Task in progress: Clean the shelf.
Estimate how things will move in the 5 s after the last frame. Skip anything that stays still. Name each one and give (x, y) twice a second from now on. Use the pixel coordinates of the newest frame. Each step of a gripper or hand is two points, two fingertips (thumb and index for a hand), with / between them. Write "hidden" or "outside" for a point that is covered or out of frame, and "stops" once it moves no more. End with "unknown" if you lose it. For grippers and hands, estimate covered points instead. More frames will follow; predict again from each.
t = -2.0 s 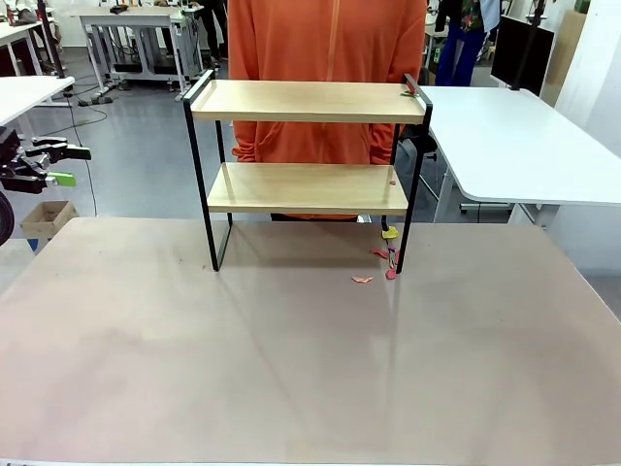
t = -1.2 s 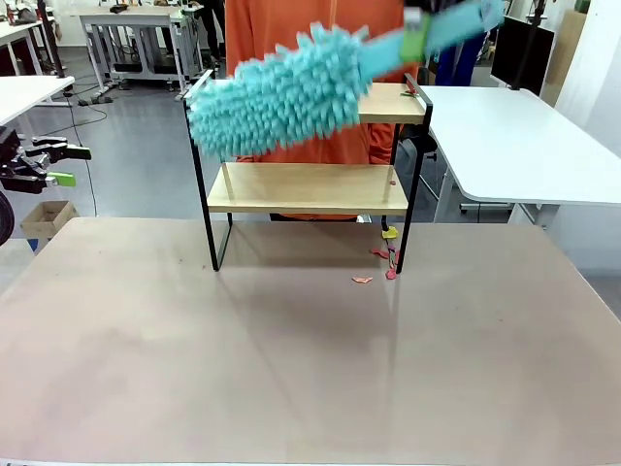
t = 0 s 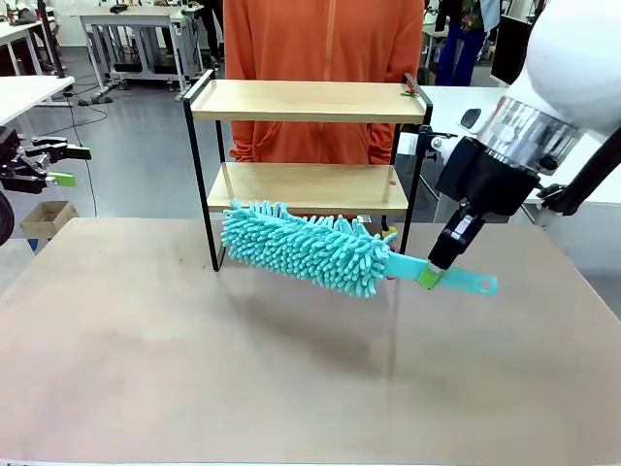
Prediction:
turquoise microfiber duster: (342, 255) (342, 253) (343, 251) (343, 249) (332, 238) (327, 228) (327, 229) (327, 229) (329, 232) (332, 234) (333, 235)
robot's left gripper: (77, 182)/(92, 155) (77, 182)/(92, 155) (77, 182)/(92, 155) (76, 175)/(91, 148) (123, 218)/(138, 187) (140, 231)/(152, 206) (167, 239)/(179, 210) (209, 238)/(217, 209) (249, 252)/(257, 222) (267, 249)/(271, 229) (272, 241)/(273, 234)
robot's right gripper: (424, 283)/(421, 285) (425, 286)/(422, 289) (425, 286)/(422, 289) (433, 271)/(433, 274) (427, 249)/(428, 253) (419, 242)/(421, 246) stops

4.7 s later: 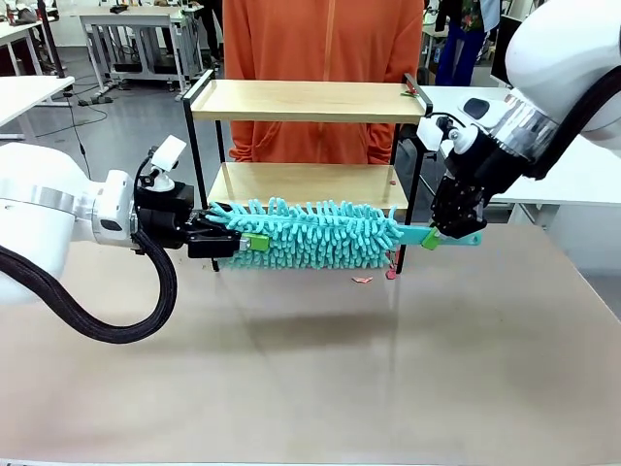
turquoise microfiber duster: (333, 234) (333, 236) (334, 240) (335, 243) (333, 234) (289, 94) (118, 9) (65, 51) (62, 134) (63, 140) (63, 139)
robot's left gripper: (273, 239)/(274, 236) (271, 240)/(272, 234) (270, 242)/(271, 237) (271, 242)/(272, 237) (270, 240)/(271, 235) (229, 113)/(229, 110) outside (31, 63)/(21, 64) (39, 143)/(29, 143) (48, 146)/(39, 146) (46, 144)/(36, 144)
robot's right gripper: (422, 244)/(423, 248) (421, 246)/(423, 250) (426, 221)/(436, 245) (498, 162)/(508, 173) (554, 160)/(563, 164) (542, 161)/(552, 166) stops

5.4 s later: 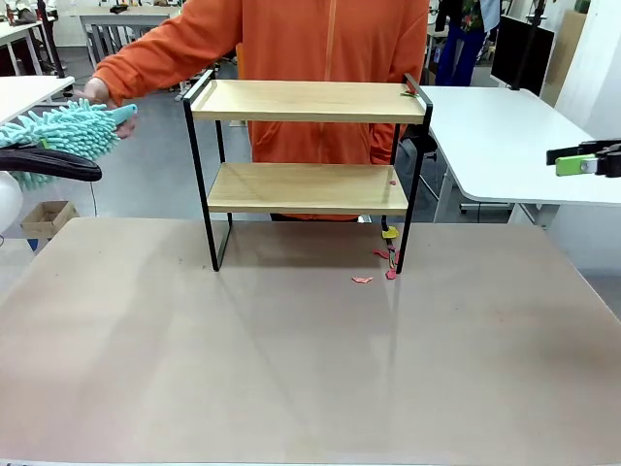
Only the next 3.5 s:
turquoise microfiber duster: (63, 139) (66, 137) (71, 135) (80, 139) (88, 144) (95, 148) hidden hidden
human hand: (75, 95)/(101, 128) (94, 106)/(113, 126) (101, 105)/(119, 125) (111, 108)/(128, 129) (121, 112)/(137, 132) (129, 115)/(145, 135) outside outside
robot's left gripper: (46, 144)/(36, 144) (58, 144)/(20, 146) (55, 126)/(22, 128) outside outside stops

